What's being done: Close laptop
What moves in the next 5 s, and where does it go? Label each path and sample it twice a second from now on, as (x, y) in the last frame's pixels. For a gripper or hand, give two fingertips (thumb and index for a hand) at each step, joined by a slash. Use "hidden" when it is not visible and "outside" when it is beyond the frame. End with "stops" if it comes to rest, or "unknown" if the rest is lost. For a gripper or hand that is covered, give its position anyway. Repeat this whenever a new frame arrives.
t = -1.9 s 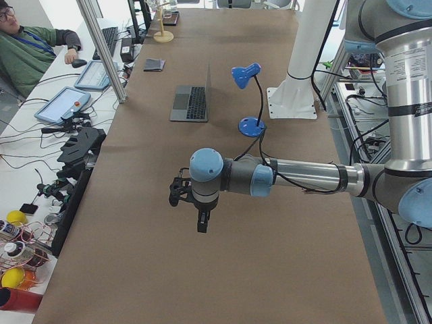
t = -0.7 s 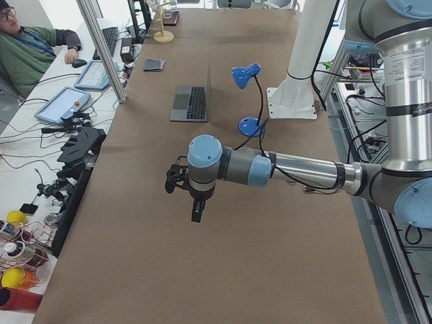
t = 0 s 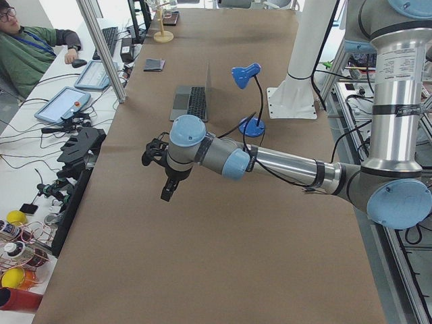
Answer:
robot's left gripper: (165, 196)/(176, 176) (164, 187)/(177, 167) (166, 169)/(181, 152) (176, 149)/(188, 134) (202, 124)/(204, 120) (218, 108)/(218, 108) (221, 95)/(221, 95) (219, 92)/(219, 92) (215, 91)/(215, 91) (203, 89)/(203, 89) (194, 91)/(194, 91)
robot's right gripper: (218, 2)/outside (217, 2)/outside (216, 8)/(213, 4) (214, 20)/(213, 18) (219, 31)/(219, 31) (221, 46)/(221, 46) (219, 57)/(219, 57) (216, 62)/(216, 62) (212, 62)/(212, 62) (207, 62)/(207, 62) (202, 63)/(202, 63)

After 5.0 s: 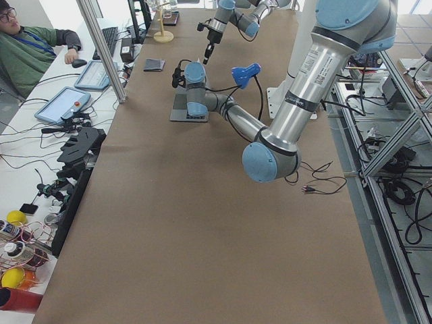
robot's left gripper: (194, 91)/(194, 91) (189, 91)/(189, 91) (181, 94)/(181, 94) (174, 103)/(174, 103) (178, 109)/(178, 109) (181, 108)/(181, 108) (180, 96)/(180, 96) (172, 126)/(177, 113) (160, 164)/(172, 149) (166, 203)/(179, 184) (187, 230)/(195, 207)
robot's right gripper: (202, 63)/(202, 63) (194, 64)/(194, 64) (188, 68)/(188, 68) (185, 71)/(185, 71) (184, 77)/(184, 77) (185, 78)/(185, 78) (187, 61)/(187, 61) (190, 44)/(192, 42) (204, 20)/(204, 13) (218, 2)/outside (225, 0)/outside

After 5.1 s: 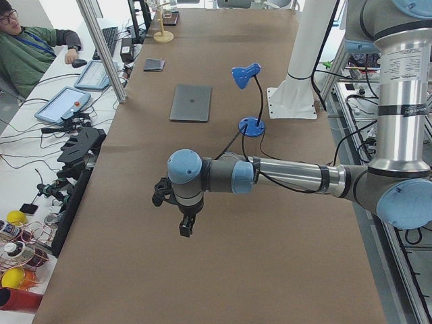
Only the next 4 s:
human hand on the left: outside outside outside (36, 57)/(39, 63) (37, 58)/(41, 63) (39, 59)/(45, 63) (41, 60)/(47, 64) (43, 61)/(49, 65) (44, 62)/(49, 65)
robot's left gripper: (191, 232)/(198, 209) (202, 237)/(209, 213) stops

